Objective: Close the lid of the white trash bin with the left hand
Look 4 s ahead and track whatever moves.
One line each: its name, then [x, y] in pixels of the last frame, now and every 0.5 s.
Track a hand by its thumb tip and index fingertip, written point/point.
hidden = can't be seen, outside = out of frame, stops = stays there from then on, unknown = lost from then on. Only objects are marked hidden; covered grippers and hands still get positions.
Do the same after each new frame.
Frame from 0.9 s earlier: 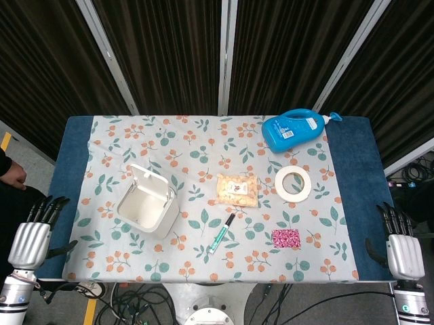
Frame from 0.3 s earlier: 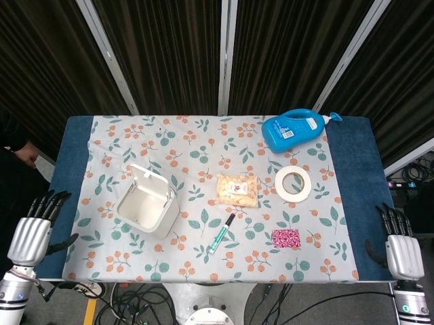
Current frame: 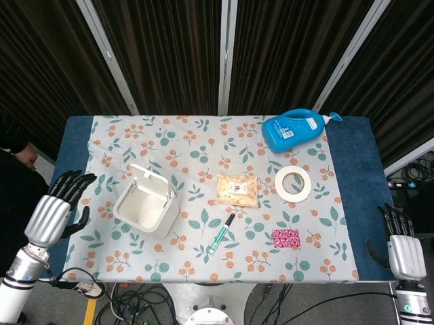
white trash bin lid: [150, 182] [150, 182] [150, 182] [146, 186] [144, 194] [143, 201] stops
left robot hand: [87, 207]/[96, 177] [143, 191]/[167, 169] [148, 186]/[171, 169] [138, 196]/[160, 178] [130, 207]/[153, 188] [123, 217]/[146, 199] [122, 224]/[143, 205] [113, 216]/[132, 193] [79, 237]/[81, 195]
right robot hand: [368, 240]/[378, 207] [368, 240]/[377, 207] [368, 240]/[378, 207] [367, 241]/[376, 207] [365, 241]/[373, 208] [363, 241]/[371, 208] [360, 242]/[367, 208] stops
bystander's hand: [35, 171]/[33, 165] [31, 183]/[29, 177] [30, 177]/[29, 171] [33, 174]/[33, 168] [33, 182]/[33, 175] [33, 181]/[32, 175] [34, 171]/[34, 165] [31, 180]/[30, 174] [26, 183]/[24, 177]

